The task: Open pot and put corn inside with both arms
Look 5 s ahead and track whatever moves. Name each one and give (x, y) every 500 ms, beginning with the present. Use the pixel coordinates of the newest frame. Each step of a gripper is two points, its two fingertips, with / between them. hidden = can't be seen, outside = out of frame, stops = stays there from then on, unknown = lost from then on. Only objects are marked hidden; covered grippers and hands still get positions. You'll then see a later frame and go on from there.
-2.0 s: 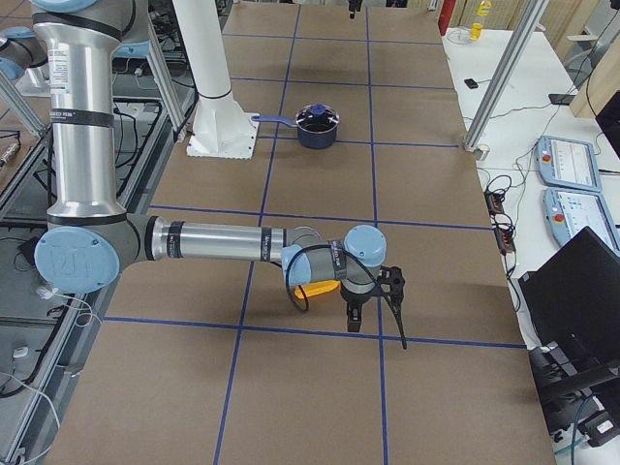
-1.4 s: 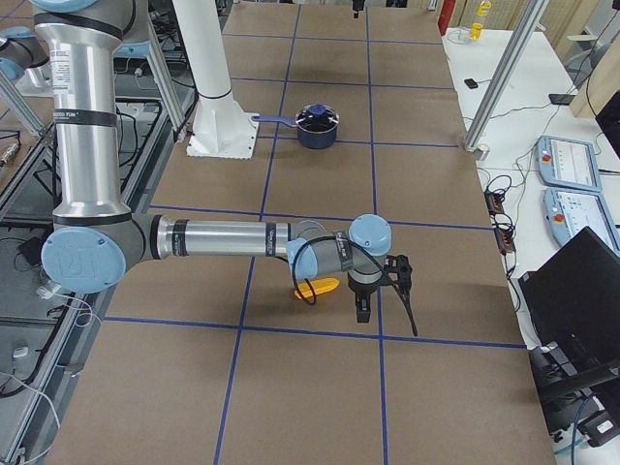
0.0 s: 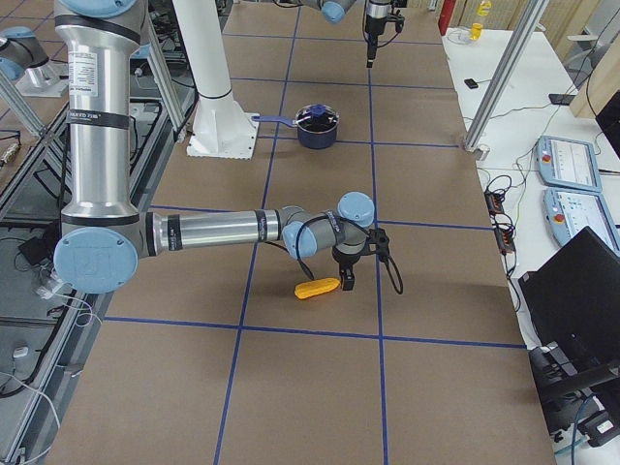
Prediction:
yellow corn cob: (317, 288) (317, 288) (317, 288) (317, 288) (317, 288) (324, 281) (340, 264) (353, 239) (359, 228) (359, 225) (359, 218)
left gripper: (369, 68)/(371, 62) (358, 75)/(360, 69) (350, 81)/(352, 75) (347, 84)/(349, 78) (344, 87)/(346, 81) (336, 93)/(339, 87) (324, 104)/(326, 98) (314, 109)/(318, 103) (310, 113)/(315, 108) stops
right gripper: (348, 291)/(346, 280) (331, 300)/(329, 289) (319, 306)/(317, 294) (318, 302)/(315, 291) (317, 298)/(313, 288) (323, 289)/(319, 279) (339, 273)/(334, 264) (353, 247)/(348, 238) (359, 236)/(354, 226) (359, 233)/(355, 223) (359, 227)/(355, 217)

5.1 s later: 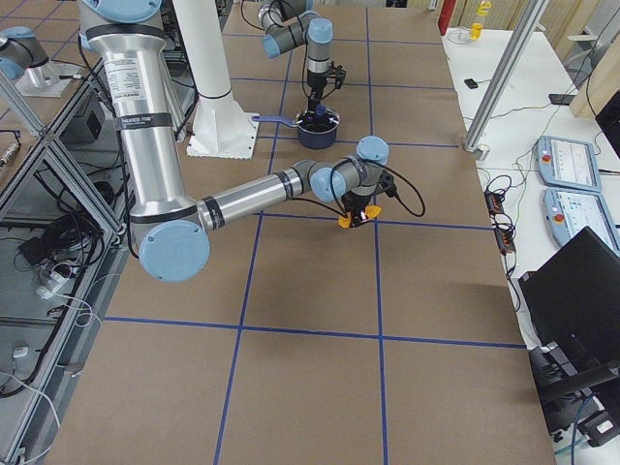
yellow corn cob: (359, 216) (354, 179) (345, 145) (328, 121) (320, 125) (315, 128) stops
glass lid with blue knob: (318, 117) (329, 102) (343, 85) (362, 68) (367, 62) (370, 59) hidden hidden hidden hidden (346, 68)
left gripper: (312, 114)/(318, 110) (325, 98)/(330, 95) (340, 82)/(344, 78) (358, 64)/(362, 60) (364, 58)/(368, 55) (364, 56)/(368, 52) (356, 58)/(359, 54) (348, 61)/(352, 57) (346, 64)/(350, 60) (349, 54)/(353, 49) (353, 44)/(356, 39)
right gripper: (359, 225)/(355, 215) (353, 187)/(349, 178) (343, 152)/(340, 144) (327, 127)/(324, 119) (322, 128)/(320, 120) (322, 126)/(321, 118) (330, 121)/(329, 113) (337, 117)/(335, 110) (338, 119)/(336, 111) (344, 124)/(342, 115) (350, 128)/(349, 119)

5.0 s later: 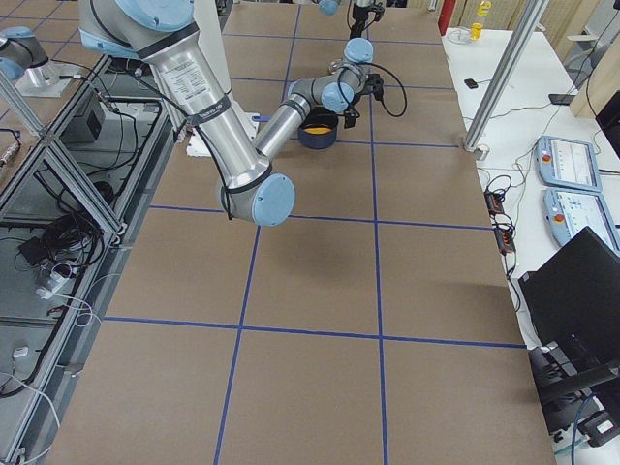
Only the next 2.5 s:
left gripper: (353, 44)/(356, 39) (358, 25)/(361, 20) (359, 15)/(362, 11) (357, 13)/(359, 9) stops
right gripper: (350, 128)/(349, 119) (383, 166)/(381, 156) (401, 212)/(399, 202) (409, 263)/(407, 252) (408, 304)/(408, 292) (390, 317)/(390, 305)

